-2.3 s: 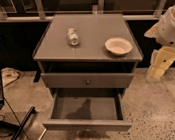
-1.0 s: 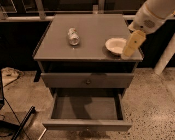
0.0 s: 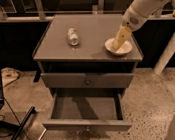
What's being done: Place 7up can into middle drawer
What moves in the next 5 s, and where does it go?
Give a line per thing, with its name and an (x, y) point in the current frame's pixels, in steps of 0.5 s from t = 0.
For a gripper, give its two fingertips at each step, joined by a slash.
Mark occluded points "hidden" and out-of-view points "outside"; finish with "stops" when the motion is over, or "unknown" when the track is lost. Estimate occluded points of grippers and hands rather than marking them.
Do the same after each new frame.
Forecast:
robot gripper: (113, 50)/(120, 28) (94, 47)/(104, 27) (82, 45)/(92, 28) (76, 43)/(87, 27) (73, 44)/(83, 28) (70, 45)/(80, 29) (67, 45)/(77, 29) (64, 44)/(74, 29) (61, 44)/(71, 29) (63, 44)/(72, 32) (65, 43)/(71, 33)

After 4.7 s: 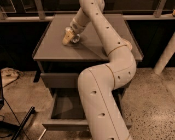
silver 7up can: (72, 35) (72, 35) (72, 36) (73, 37) (78, 36) (84, 35) (90, 28) (91, 31) (87, 32) (84, 32) (79, 37)
robot gripper: (64, 43)/(72, 33) (65, 43)/(72, 33) (67, 43)/(72, 34) (70, 44)/(75, 34) (76, 43)/(82, 33) (82, 41)/(88, 31) (89, 36)/(95, 26) (88, 40)/(95, 30) (84, 42)/(92, 30) (81, 44)/(89, 31) (72, 52)/(83, 38)

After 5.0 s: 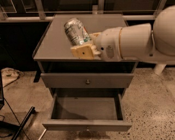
silver 7up can: (79, 37) (95, 60) (105, 80) (107, 84) (108, 88) (108, 93) (107, 99) (105, 101) (103, 103) (101, 103) (101, 103)
robot gripper: (72, 52)/(83, 38) (87, 71)/(97, 61) (98, 87)/(106, 81) (100, 91)/(108, 85) (101, 95)/(109, 90) (101, 98)/(108, 95) (101, 103)/(107, 100) (100, 104)/(106, 101) (98, 105)/(103, 102) (96, 106)/(102, 102) (96, 106)/(102, 102)

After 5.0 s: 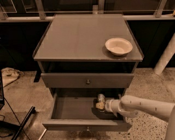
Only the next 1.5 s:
silver 7up can: (101, 103) (99, 102) (96, 106) (95, 110)
robot gripper: (96, 106)/(102, 102) (94, 106)/(99, 101) (91, 106)/(97, 100) (90, 106)/(96, 100)

